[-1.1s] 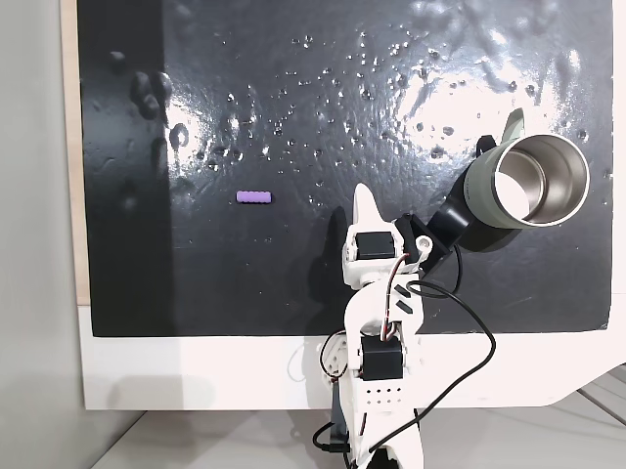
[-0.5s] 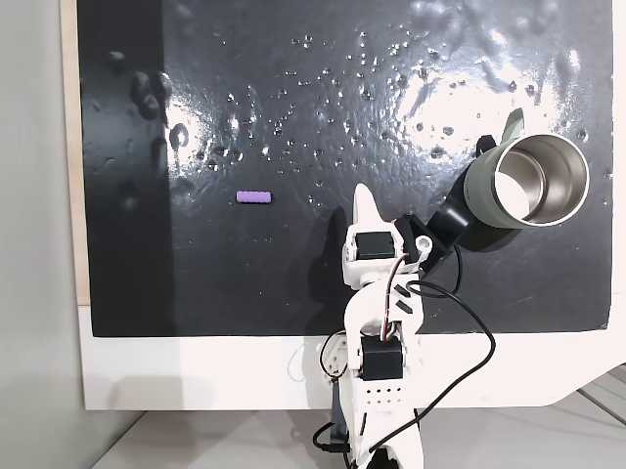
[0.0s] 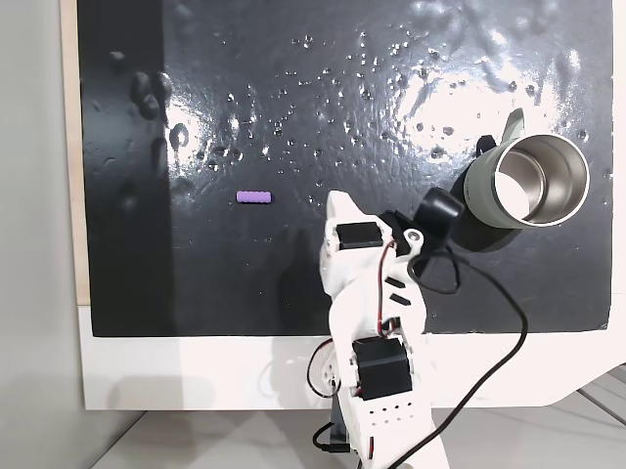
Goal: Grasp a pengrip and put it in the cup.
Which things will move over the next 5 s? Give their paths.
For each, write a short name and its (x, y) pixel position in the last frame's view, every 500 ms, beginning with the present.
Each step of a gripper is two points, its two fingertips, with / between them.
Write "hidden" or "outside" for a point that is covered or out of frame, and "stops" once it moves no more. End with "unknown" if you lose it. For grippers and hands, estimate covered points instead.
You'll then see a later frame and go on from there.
purple pen grip: (253, 197) (253, 197) hidden hidden hidden hidden hidden hidden (441, 177) (542, 190) (560, 183)
gripper: (338, 197)/(338, 197) (285, 200)/(288, 191) (259, 200)/(270, 152) (252, 211)/(261, 169) (259, 216)/(265, 187) (257, 212)/(257, 211) (242, 177)/(242, 176) (278, 158)/(278, 156) (446, 185)/(447, 183) (553, 188)/(554, 187) (557, 189)/(621, 126)

